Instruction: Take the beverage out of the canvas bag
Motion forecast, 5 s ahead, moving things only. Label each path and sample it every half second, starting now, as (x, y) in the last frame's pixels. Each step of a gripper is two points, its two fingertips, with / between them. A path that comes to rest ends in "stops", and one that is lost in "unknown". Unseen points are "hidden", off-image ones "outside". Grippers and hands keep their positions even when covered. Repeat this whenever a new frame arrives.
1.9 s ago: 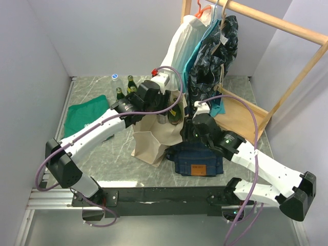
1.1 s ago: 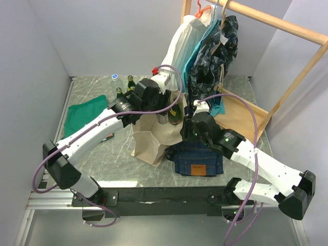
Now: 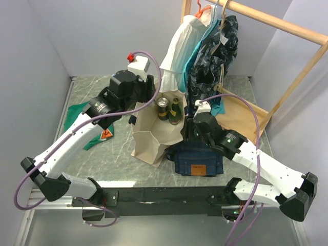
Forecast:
silver can: (152, 95) (137, 92) (123, 100) (123, 107) hidden hidden hidden hidden hidden hidden (136, 110)
robot's left gripper: (143, 86)/(155, 89) (127, 77)/(139, 79) (110, 84)/(122, 83) (115, 96)/(126, 94) (121, 98)/(132, 97) (126, 103)/(136, 102) (130, 106)/(140, 105) (132, 107)/(141, 107) (132, 107)/(141, 106) (130, 105)/(143, 104) (126, 104)/(142, 102)
robot's right gripper: (181, 131)/(190, 130) (182, 131)/(190, 130) (180, 130)/(189, 129) (180, 130)/(189, 129) (176, 130)/(191, 129) (175, 129)/(191, 127) stops

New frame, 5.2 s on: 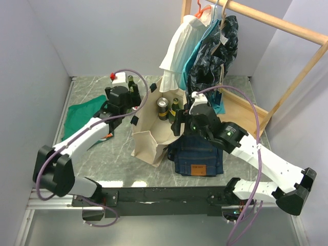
robot's left gripper: (121, 98)/(138, 96) (115, 92)/(134, 90) (121, 93)/(139, 93) (122, 87)/(140, 88) (138, 83)/(155, 85) (160, 91)/(176, 97) (163, 95)/(179, 101) (166, 100)/(180, 106) (169, 97)/(182, 102) (172, 98)/(183, 102) (173, 97)/(183, 101)
robot's right gripper: (172, 127)/(188, 125) (171, 126)/(188, 124) (170, 127)/(187, 125) (166, 125)/(183, 122) (170, 126)/(187, 123) (175, 122)/(193, 120) (181, 119)/(200, 119) (185, 118)/(204, 118) stops

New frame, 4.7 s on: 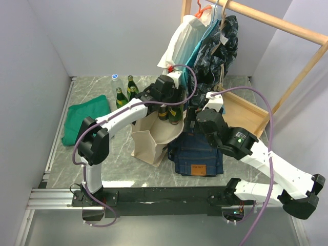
robot's left gripper: (173, 98)/(182, 101) (172, 98)/(183, 102) (173, 98)/(182, 101) (173, 98)/(182, 101) (172, 98)/(182, 102) (175, 100)/(180, 102) (176, 100)/(180, 102) (175, 102)/(179, 103) (175, 105)/(179, 107) (174, 106)/(178, 109) (176, 104)/(180, 106)

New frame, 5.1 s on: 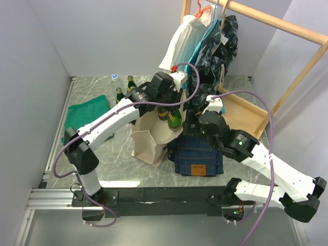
green glass bottle: (174, 117) (175, 114) (169, 107) (158, 103) (149, 103) (140, 103) (128, 101) (118, 102) (118, 104) (120, 105) (122, 106)
robot's left gripper: (176, 104)/(180, 106) (176, 100)/(180, 102) (168, 91)/(173, 94) (156, 83)/(161, 85) (148, 80)/(153, 83) (138, 82)/(143, 84) (125, 80)/(131, 81) (111, 84)/(117, 84) (110, 87)/(116, 87) (114, 90)/(119, 90) (116, 91)/(121, 91)
robot's right gripper: (184, 123)/(202, 124) (183, 124)/(201, 125) (182, 124)/(200, 125) (181, 124)/(199, 124) (181, 124)/(199, 124) (179, 125)/(197, 125) stops

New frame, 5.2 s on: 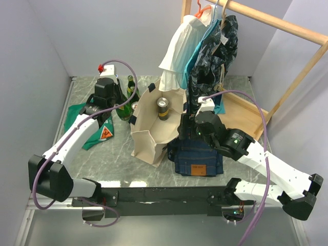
robot's left gripper: (117, 92)/(121, 92) (118, 92)/(122, 92) (119, 95)/(123, 94) (119, 99)/(124, 99) (120, 97)/(124, 96) (120, 98)/(124, 98) (121, 99)/(126, 99) (121, 99)/(126, 99) (121, 99)/(127, 99) (119, 94)/(130, 93) (111, 91)/(129, 89)

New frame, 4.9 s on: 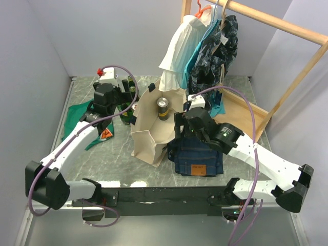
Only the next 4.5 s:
robot's left gripper: (112, 92)/(130, 90) (108, 87)/(127, 85) (108, 78)/(128, 77) (135, 76)/(151, 79) (159, 93)/(175, 100) (157, 93)/(174, 100) (159, 100)/(175, 106) (157, 99)/(173, 104) stops

